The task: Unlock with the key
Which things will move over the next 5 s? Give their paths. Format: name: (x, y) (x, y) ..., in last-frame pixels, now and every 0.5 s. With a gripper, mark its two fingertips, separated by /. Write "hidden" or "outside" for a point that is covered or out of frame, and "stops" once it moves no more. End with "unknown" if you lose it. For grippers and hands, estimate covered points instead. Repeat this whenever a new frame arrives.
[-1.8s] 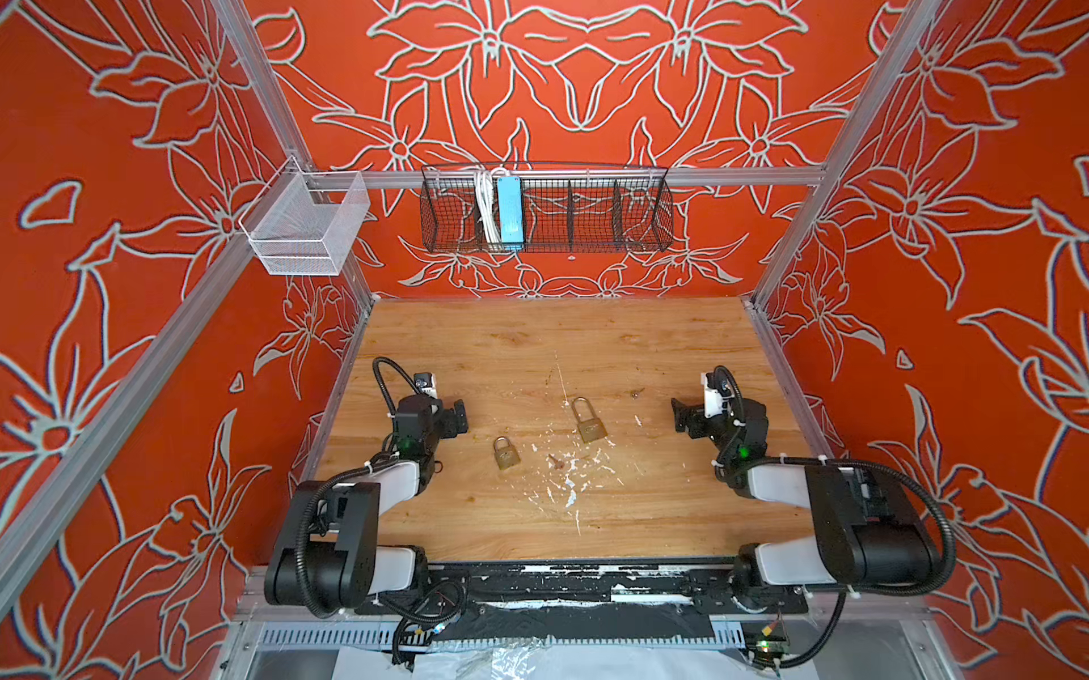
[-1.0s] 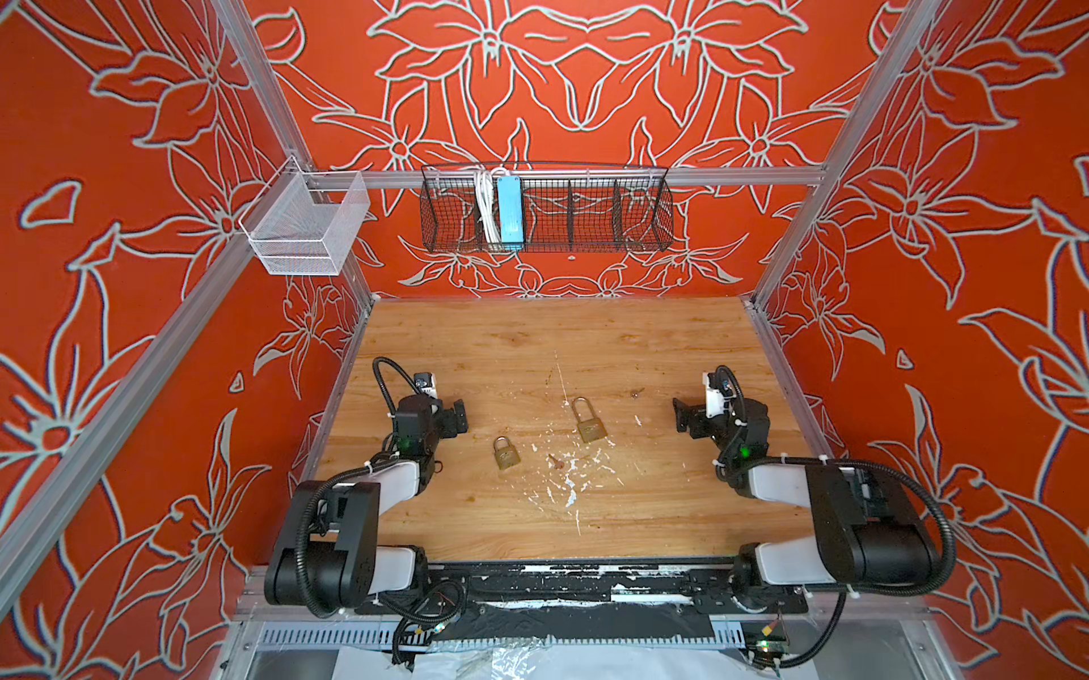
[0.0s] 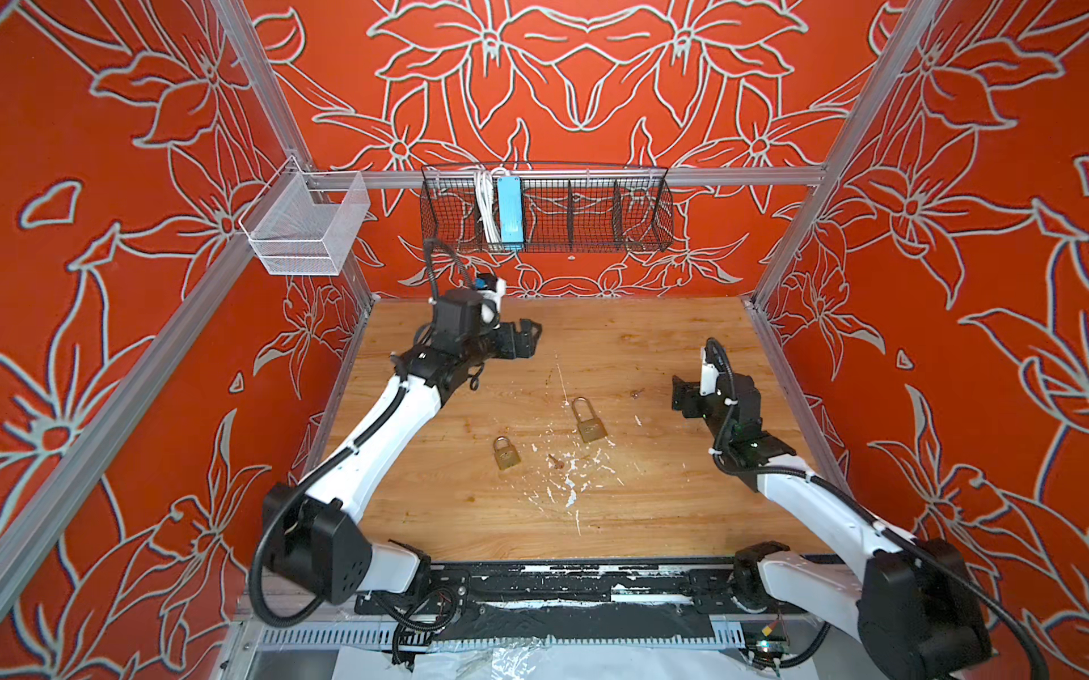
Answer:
small key with ring: (636, 393) hidden hidden hidden hidden hidden (616, 389) (605, 393) (591, 398) stops
robot's left gripper: (502, 327)/(540, 329) (557, 377)/(582, 388) (552, 363)/(584, 376) (535, 347)/(567, 354) (537, 346)/(568, 352) (548, 358)/(575, 360) (558, 376)/(577, 387) (580, 390)/(591, 414) (587, 396)/(596, 417) (586, 396)/(592, 410) (586, 399)/(587, 400)
robot's right gripper: (677, 377)/(716, 376) (634, 402)/(659, 403) (631, 386)/(644, 387) (633, 388)/(639, 388) (635, 393)/(635, 393) (633, 389)/(634, 388) (622, 386)/(623, 386) (611, 391)/(611, 390) (596, 398)/(597, 397) stops

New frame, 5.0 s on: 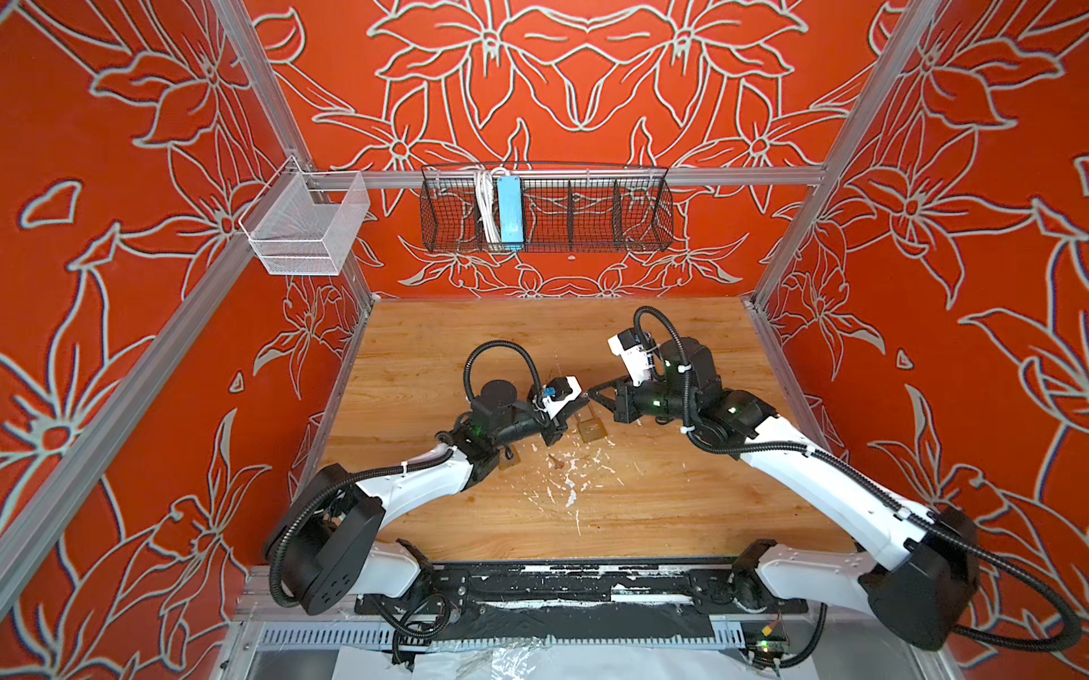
small key with ring: (585, 396) hidden hidden hidden (560, 413) (563, 415) (565, 418) (589, 410) (613, 401) (642, 408) (661, 428)
robot's left gripper: (586, 399)/(587, 400) (584, 397)/(584, 398) (554, 412)/(554, 412) (553, 409)/(552, 409) (555, 406)/(555, 406) (561, 406)/(561, 406) (562, 405)/(562, 406) (562, 406)/(562, 406) (555, 416)/(534, 432) (520, 370)/(565, 394) (548, 405)/(582, 390)
robot's right gripper: (589, 394)/(589, 393) (593, 394)/(595, 393) (613, 402)/(625, 397) (589, 396)/(597, 384) (578, 425)/(575, 409) (565, 432)/(565, 419) (562, 433)/(561, 428) (562, 433)/(561, 432) (579, 406)/(579, 405) (645, 422)/(647, 422) (666, 430)/(667, 430)

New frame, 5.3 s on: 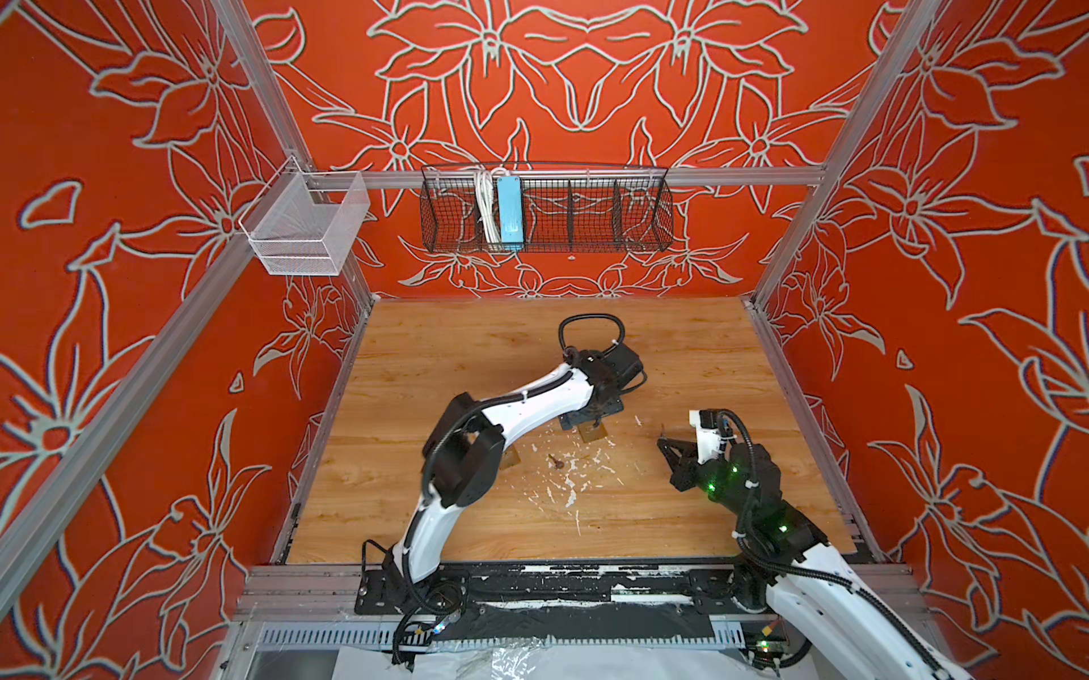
large brass padlock: (589, 422) (589, 422) (589, 422) (589, 422) (589, 422) hidden hidden hidden (539, 362) stops
small key with ring: (660, 433) (671, 442) (671, 444) (669, 445) (668, 446) (663, 447) (640, 442) (609, 428) (578, 413) (566, 403) (565, 403)
robot's left gripper: (567, 416)/(603, 404) (573, 436)/(604, 426) (573, 435)/(603, 423) (575, 436)/(601, 424) (581, 434)/(601, 425) (573, 431)/(594, 423) (543, 379)/(564, 370) (531, 385)/(549, 374) (538, 385)/(556, 373) (549, 385)/(567, 375) (551, 386)/(569, 376)
robot's right gripper: (660, 442)/(661, 442) (668, 452)/(669, 452) (667, 455)/(668, 455) (666, 455)/(667, 455) (666, 455)/(667, 455) (663, 455)/(663, 455) (640, 456)/(640, 456) (591, 430)/(592, 430) (571, 421)/(572, 421) (564, 416)/(565, 416) (562, 414)/(563, 414)

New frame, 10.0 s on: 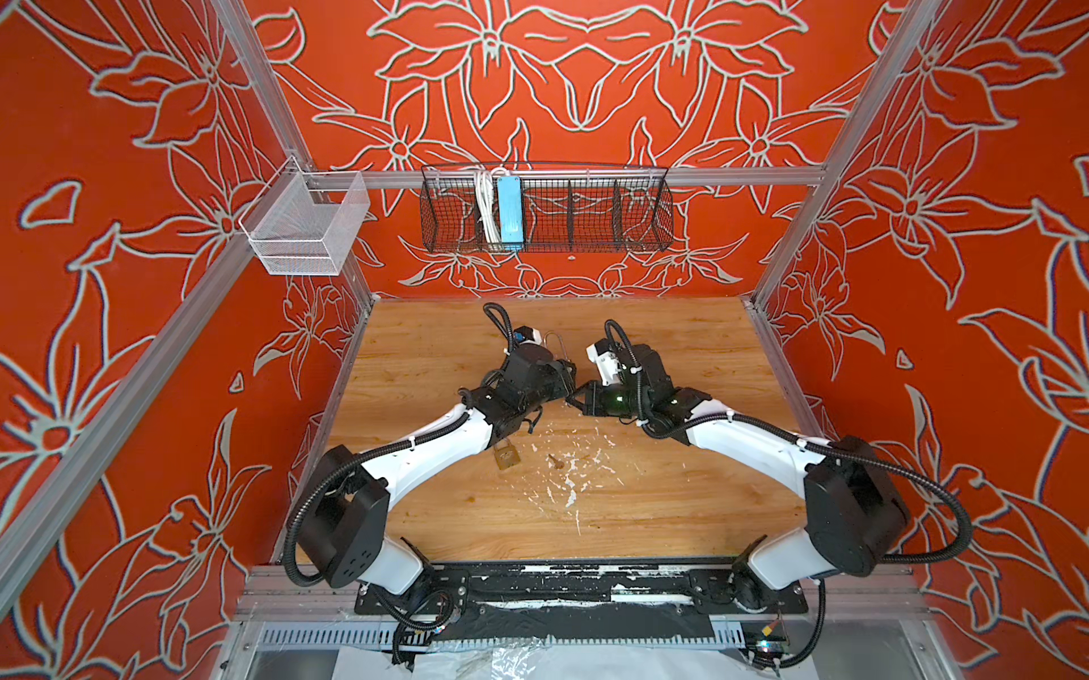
large brass padlock: (555, 355) (556, 352) (560, 352) (564, 352) (564, 352) (560, 357) (556, 373) (553, 384) (553, 393) stops
robot's left gripper: (554, 375)/(574, 368) (556, 372)/(576, 365) (559, 372)/(580, 366) (561, 373)/(582, 366) (564, 371)/(584, 364) (560, 387)/(580, 381) (554, 393)/(573, 385) (550, 401)/(567, 387) stops
robot's right gripper: (568, 395)/(569, 395) (570, 391)/(571, 391) (573, 390)/(574, 390) (574, 388)/(575, 388) (576, 384)/(577, 384) (586, 361)/(591, 361) (592, 396)/(606, 393) (578, 396)/(593, 388) (559, 403)/(570, 396) (555, 401)/(560, 399) (557, 401)/(561, 399)

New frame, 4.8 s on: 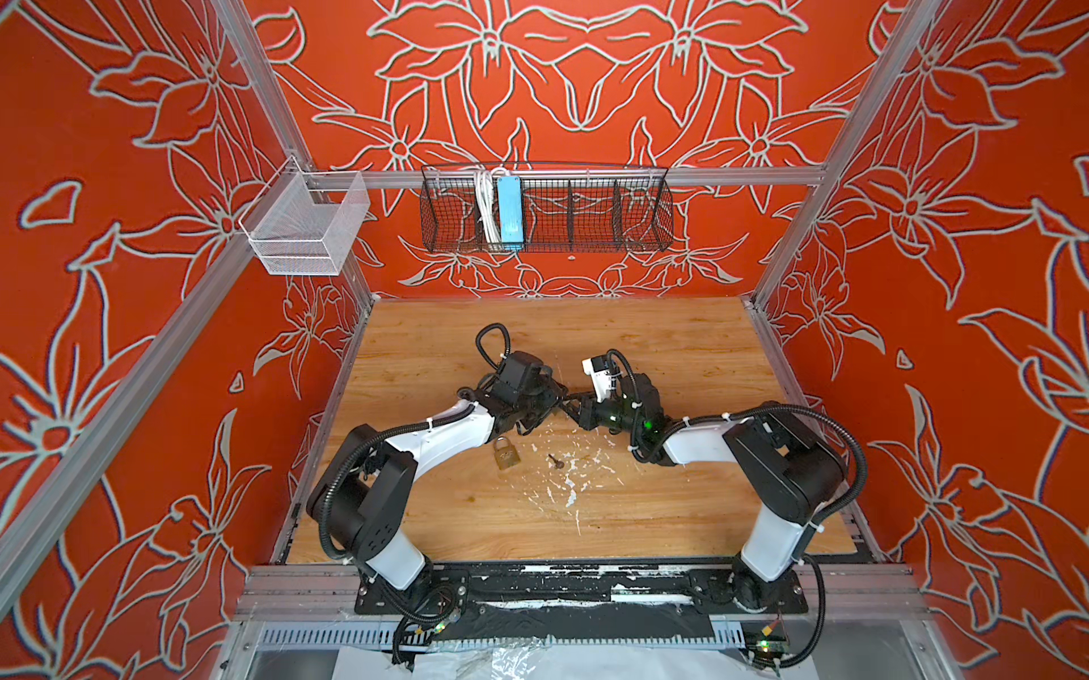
large brass padlock: (555, 394) (564, 390) (580, 382) (592, 360) (600, 354) (587, 357) (584, 356) (589, 357) (597, 379) (602, 388) (602, 388)
robot's left gripper: (552, 406)/(566, 390) (549, 396)/(567, 382) (560, 372)/(574, 367) (576, 375)/(584, 378) (583, 363)/(588, 372) (591, 366)/(594, 378) (591, 368)/(591, 372) (594, 366)/(595, 369) (606, 388)/(607, 392) stops
robot's right gripper: (557, 401)/(560, 400) (567, 394)/(569, 393) (588, 391)/(590, 390) (599, 375)/(601, 373) (611, 368)/(613, 366) (597, 376)/(599, 373) (592, 375)/(594, 372) (596, 375)/(602, 367) (608, 368)/(620, 355) (598, 374)/(605, 367) (600, 371)/(601, 369)

